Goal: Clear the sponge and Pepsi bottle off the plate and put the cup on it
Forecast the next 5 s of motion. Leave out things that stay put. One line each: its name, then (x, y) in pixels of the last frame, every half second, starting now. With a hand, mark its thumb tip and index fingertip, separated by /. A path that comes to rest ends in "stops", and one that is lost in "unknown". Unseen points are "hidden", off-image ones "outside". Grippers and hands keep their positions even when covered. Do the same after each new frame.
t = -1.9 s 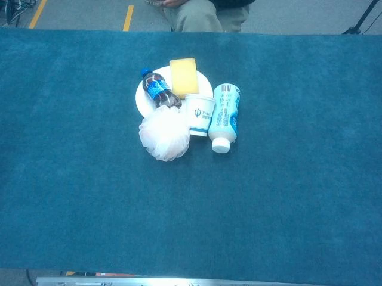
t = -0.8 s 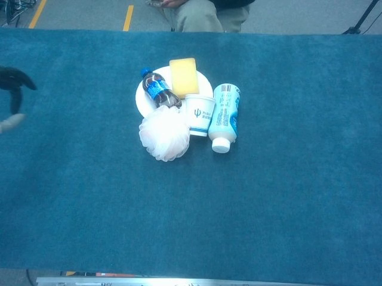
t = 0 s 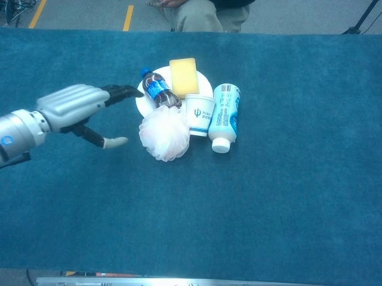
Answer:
pale pink bath pouf: (165, 133) (165, 133) (167, 136) (160, 141) (114, 150) (76, 166) (74, 171) stops
left robot hand: (127, 140)/(143, 95) (147, 146)/(169, 101) (154, 144)/(168, 117) (152, 142)/(157, 126) (106, 148)/(108, 135) (64, 161)/(72, 141) (48, 156)/(69, 103) (17, 137)/(30, 75) (0, 136)/(5, 73) outside outside
right robot hand: outside outside outside outside outside outside outside (303, 102)/(263, 57) (275, 105)/(232, 63) (246, 111)/(204, 75) (245, 117)/(202, 87)

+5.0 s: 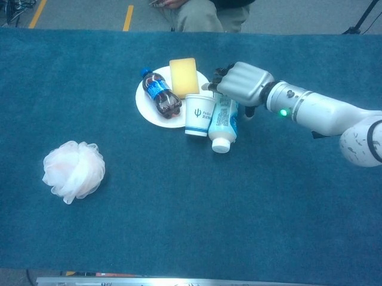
light blue bottle with white cap: (224, 117) (229, 125) (242, 133) (264, 153) (272, 171) (273, 173) stops
white paper cup: (199, 114) (204, 117) (214, 121) (221, 125) stops
left robot hand: outside outside outside (0, 148)/(1, 87) (0, 148)/(3, 88) (0, 143)/(9, 81) (23, 130)/(42, 72) (73, 113)/(104, 66) (110, 103)/(142, 63) (128, 102)/(158, 68) (136, 104)/(164, 75)
right robot hand: (245, 117)/(202, 88) (255, 122)/(221, 97) (266, 127)/(238, 104) (289, 144)/(258, 121) (297, 160)/(265, 135) (297, 152)/(263, 122) (311, 139)/(276, 102) (345, 130)/(309, 86) (362, 129)/(330, 83) (368, 129)/(338, 82) (374, 128)/(344, 81)
human hand on the left: (155, 2)/(155, 6) (159, 2)/(160, 6) (159, 2)/(159, 6) (157, 2)/(158, 6) (158, 2)/(160, 8) (164, 3)/(163, 10) (165, 2)/(164, 9) (162, 2)/(161, 8) (162, 2)/(161, 7) (158, 3)/(161, 10) (156, 3)/(160, 9)

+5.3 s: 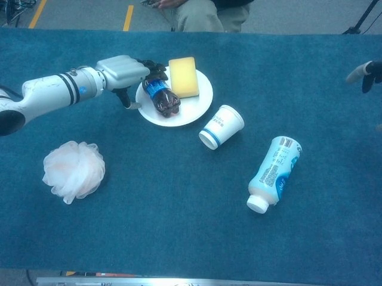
Pepsi bottle: (160, 92) (147, 96) (148, 102) (139, 104) (128, 120) (143, 146) (173, 172) (183, 173) stops
yellow and green sponge: (184, 77) (178, 77) (175, 81) (173, 84) stops
left robot hand: (140, 105)/(167, 79) (138, 108)/(159, 89) (138, 111)/(156, 94) (129, 112)/(145, 95) (116, 129)/(134, 109) (130, 155)/(149, 133) (160, 179)/(179, 157) (168, 180)/(193, 149) (154, 164)/(184, 124) (108, 131)/(134, 82) (77, 118)/(100, 64)
right robot hand: (377, 127)/(347, 81) (378, 128)/(348, 81) (378, 128)/(347, 81) (372, 127)/(341, 80) (360, 127)/(329, 81) (358, 127)/(328, 82) (364, 128)/(334, 83) (366, 126)/(337, 81) (364, 121)/(336, 75) (354, 108)/(324, 61) (333, 97)/(303, 52)

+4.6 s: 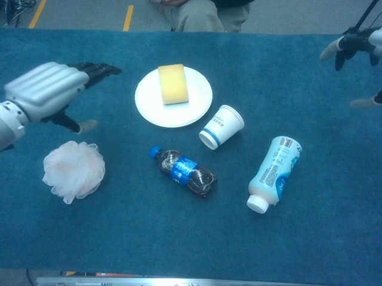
yellow and green sponge: (173, 85) (173, 85) (173, 85) (173, 85) (173, 85) (173, 85) (172, 84) (162, 87) (151, 91) (135, 95) (113, 104)
left robot hand: (97, 123)/(121, 71) (72, 116)/(94, 62) (113, 102)/(140, 58) (136, 97)/(162, 60) (155, 100)/(183, 68) (162, 103)/(191, 75) (162, 105)/(190, 81) (161, 105)/(182, 88) (157, 107)/(173, 94) (143, 108)/(156, 96) (100, 117)/(112, 105)
right robot hand: (351, 104)/(321, 58) (328, 95)/(299, 51) (363, 103)/(334, 52) (371, 113)/(344, 62) (373, 115)/(346, 65) (375, 115)/(349, 66) (376, 115)/(351, 67) (376, 116)/(351, 67) (375, 118)/(348, 68) (370, 119)/(343, 69) (362, 121)/(334, 71)

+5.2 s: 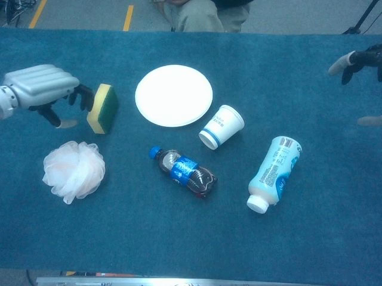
yellow and green sponge: (103, 109) (103, 109) (103, 109) (101, 109) (97, 110) (80, 117) (59, 131) (52, 138) stops
left robot hand: (76, 123)/(89, 110) (66, 109)/(92, 61) (108, 106)/(114, 70) (116, 113)/(122, 76) (104, 123)/(121, 83) (92, 123)/(102, 102) (69, 138)/(83, 119) (57, 144)/(80, 112) (57, 121)/(80, 76) (48, 94)/(66, 38) outside
right robot hand: (358, 122)/(329, 73) (360, 123)/(332, 73) (366, 122)/(338, 73) (369, 123)/(342, 73) (371, 123)/(344, 74) (370, 123)/(343, 73) (367, 125)/(339, 75) (367, 125)/(339, 75) (366, 117)/(337, 68) (340, 110)/(306, 63) (296, 116)/(252, 67)
human hand on the left: (164, 1)/(167, 3) (164, 1)/(167, 3) (163, 1)/(166, 3) (163, 1)/(166, 3) (164, 1)/(167, 3) (164, 1)/(167, 3) (164, 1)/(166, 3) (162, 1)/(164, 5) (159, 1)/(156, 5) (157, 2)/(151, 5) (161, 8)/(162, 14)

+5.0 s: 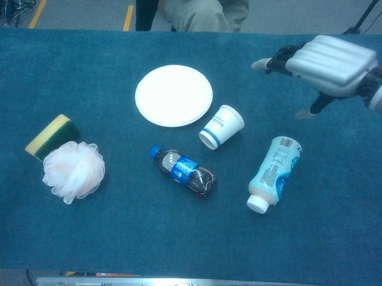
white paper cup: (222, 126) (222, 126) (222, 126) (220, 125) (211, 101) (202, 91) (196, 88) (193, 81) (190, 76) (190, 76) (193, 79)
right robot hand: (296, 116)/(252, 67) (260, 121)/(214, 80) (241, 130)/(198, 97) (236, 129)/(206, 102) (226, 109)/(203, 81) (217, 98)/(196, 70) (212, 95)/(192, 66) (207, 89)/(186, 60) (207, 81)/(183, 37) (225, 84)/(192, 38) (233, 101)/(197, 61)
human hand on the left: (161, 8)/(162, 14) (155, 2)/(158, 7) (155, 2)/(158, 7) (154, 1)/(157, 6) outside (173, 29)/(170, 35) (174, 26)/(172, 35) (178, 29)/(174, 34) (178, 26)/(173, 31) (175, 25)/(172, 31) (170, 25)/(168, 32)
human hand on the right: outside outside outside outside (242, 27)/(248, 32) (221, 26)/(224, 32) outside outside outside outside outside

